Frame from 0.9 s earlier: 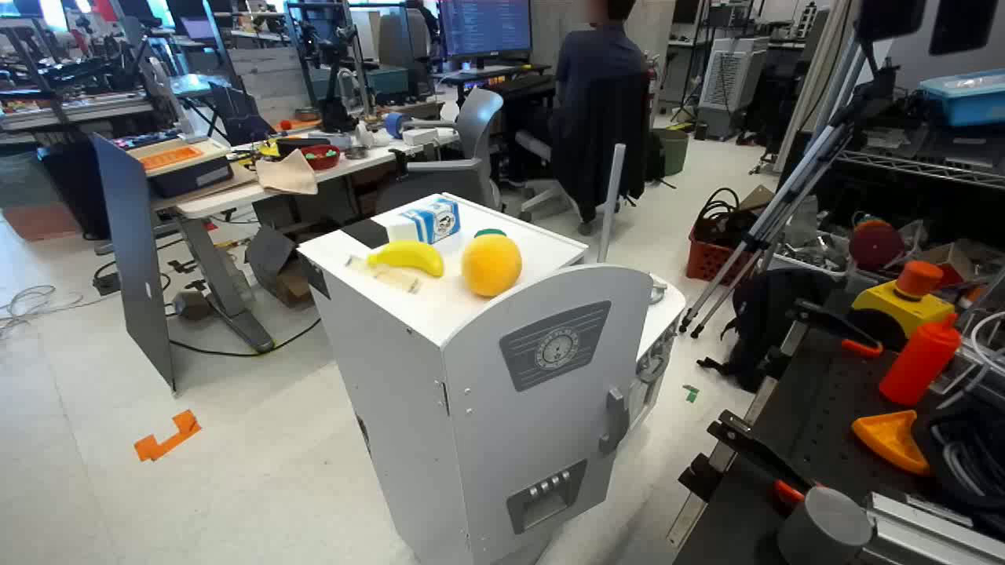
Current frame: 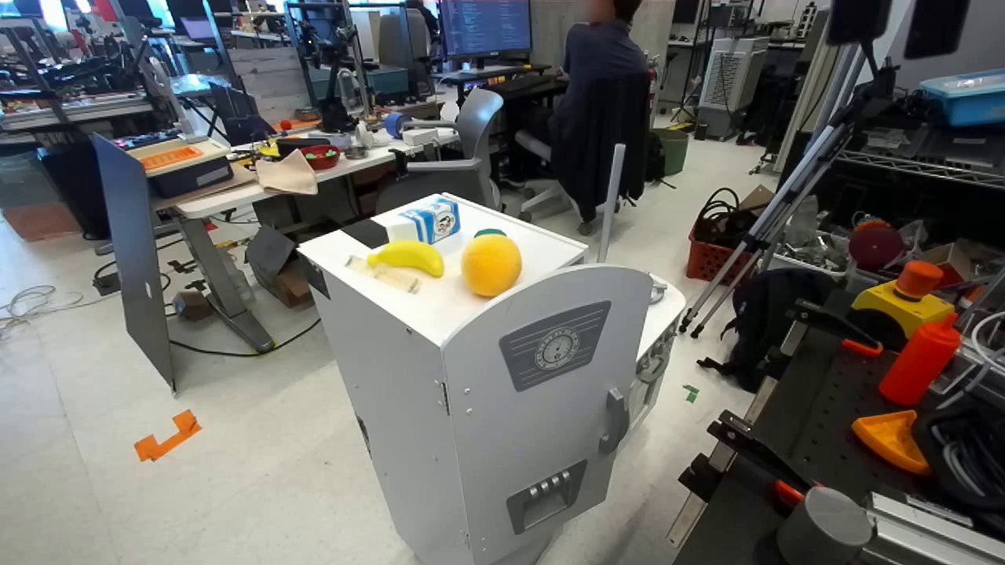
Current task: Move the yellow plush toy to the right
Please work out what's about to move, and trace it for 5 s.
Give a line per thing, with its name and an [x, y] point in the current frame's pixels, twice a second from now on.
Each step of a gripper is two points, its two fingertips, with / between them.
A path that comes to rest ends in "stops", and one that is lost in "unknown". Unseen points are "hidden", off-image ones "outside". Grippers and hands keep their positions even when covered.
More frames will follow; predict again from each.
yellow round plush toy: [492, 265] [492, 265] [492, 265] [492, 265] [492, 265] [480, 266] [475, 263] [461, 211] [489, 166] [514, 191] [517, 209]
gripper: [933, 54]/[863, 43] [738, 96]/[655, 79] [590, 164]/[508, 150] [525, 210]/[444, 199] [515, 243]/[436, 235] [514, 264]/[440, 259] [491, 269]/[459, 266] [472, 222]/[453, 219] [496, 167]/[479, 162] [536, 200]/[521, 197] [525, 214]/[511, 211]

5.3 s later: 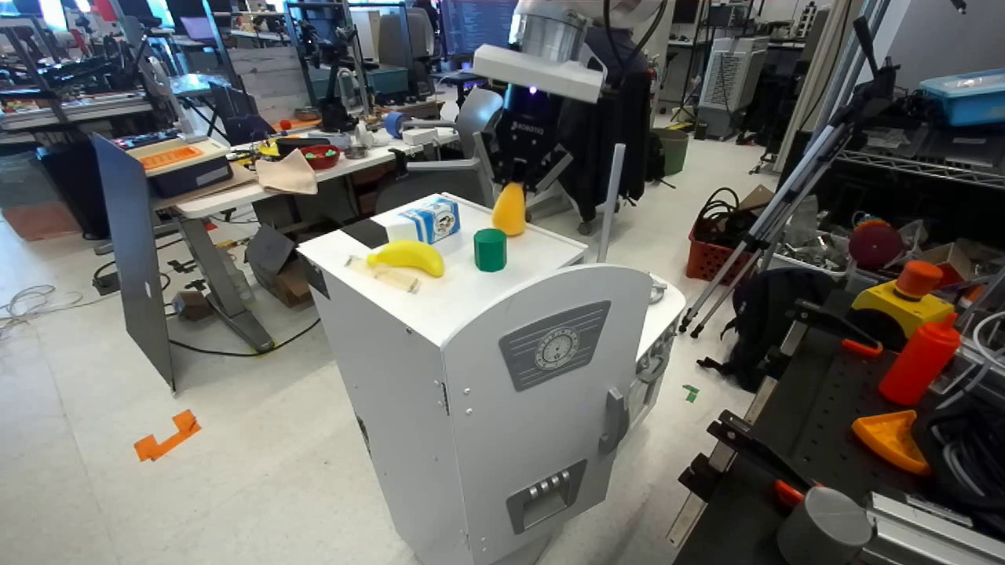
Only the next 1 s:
gripper: [519, 216]/[504, 212] [528, 217]/[492, 209] [524, 163]/[459, 147]

